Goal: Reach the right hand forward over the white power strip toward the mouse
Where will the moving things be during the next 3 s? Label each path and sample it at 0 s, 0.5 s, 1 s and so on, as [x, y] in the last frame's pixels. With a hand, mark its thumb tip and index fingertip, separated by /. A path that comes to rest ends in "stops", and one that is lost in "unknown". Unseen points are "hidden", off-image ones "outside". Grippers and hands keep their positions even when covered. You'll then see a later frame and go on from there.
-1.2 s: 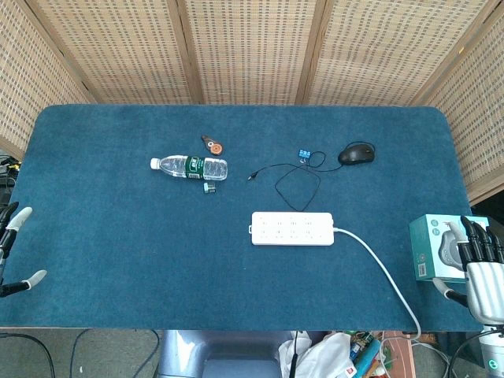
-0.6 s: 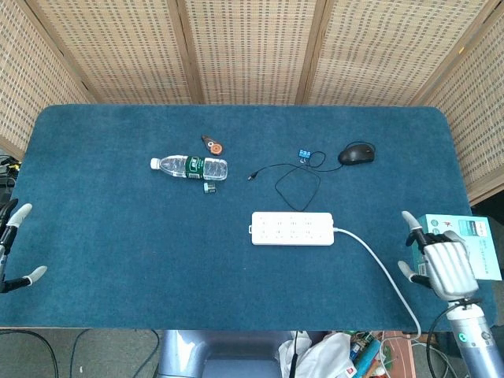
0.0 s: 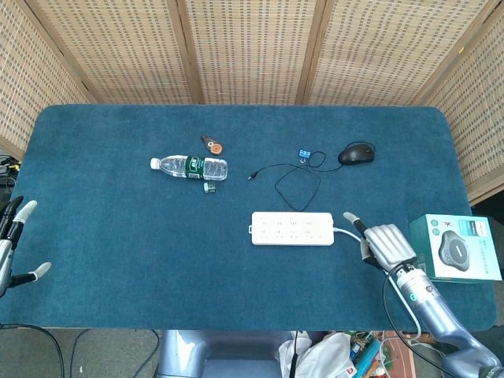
right robot hand: [363, 242]/[345, 214] [347, 239]/[332, 224] [336, 239]/[322, 225] [331, 239]/[318, 225] [331, 239]/[318, 226] [331, 239]/[319, 226] [331, 233]/[318, 218]

